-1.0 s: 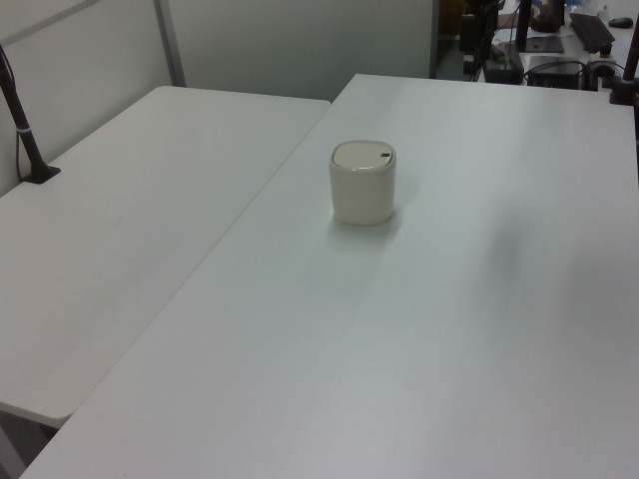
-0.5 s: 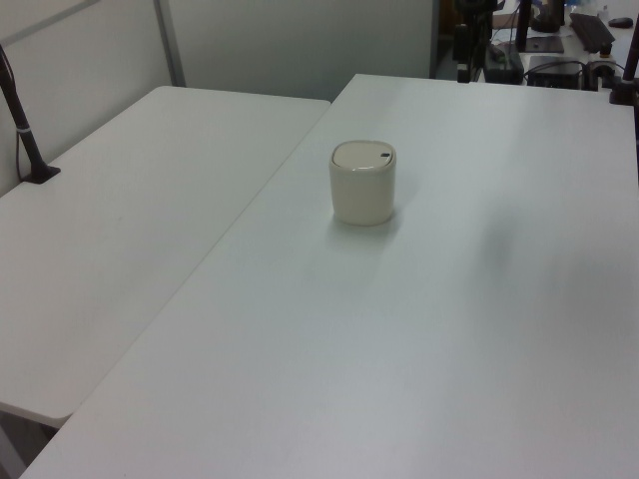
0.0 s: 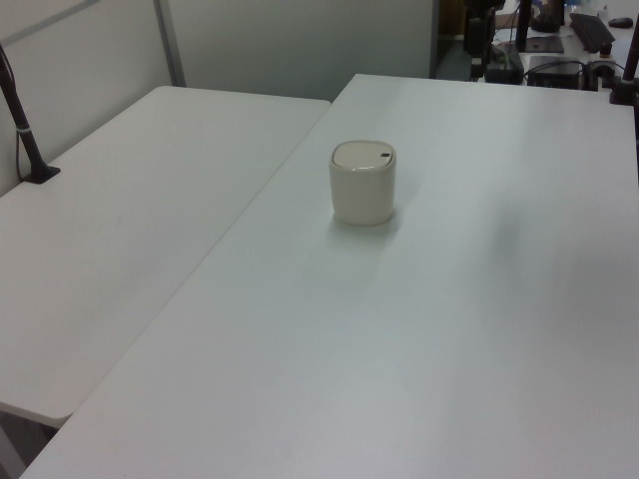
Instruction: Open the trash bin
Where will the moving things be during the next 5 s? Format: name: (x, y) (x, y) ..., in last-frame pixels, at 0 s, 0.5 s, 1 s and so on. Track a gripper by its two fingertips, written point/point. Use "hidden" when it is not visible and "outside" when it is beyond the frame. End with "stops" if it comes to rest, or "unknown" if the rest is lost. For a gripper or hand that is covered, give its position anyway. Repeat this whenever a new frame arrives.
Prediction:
gripper: (484, 65)/(476, 78) (481, 75)/(477, 83) (471, 88)/(470, 91) (406, 114)/(405, 116) (390, 141)/(390, 141) (377, 153)/(377, 153) (375, 146)/(375, 147) (425, 108)/(422, 115) (462, 74)/(452, 90) (472, 69)/(452, 91) (472, 68)/(454, 90)

